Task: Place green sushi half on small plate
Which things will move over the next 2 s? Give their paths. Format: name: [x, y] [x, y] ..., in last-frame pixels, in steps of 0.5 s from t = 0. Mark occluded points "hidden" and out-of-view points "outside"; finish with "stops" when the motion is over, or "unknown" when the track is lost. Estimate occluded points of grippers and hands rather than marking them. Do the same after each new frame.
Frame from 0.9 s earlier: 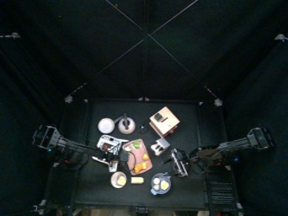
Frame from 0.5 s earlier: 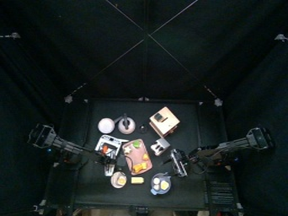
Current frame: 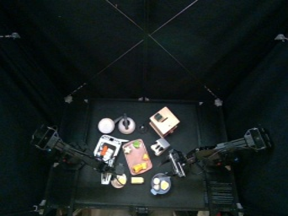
toy fried egg piece: [122, 181] [122, 181] [122, 181] [124, 183] [126, 190]

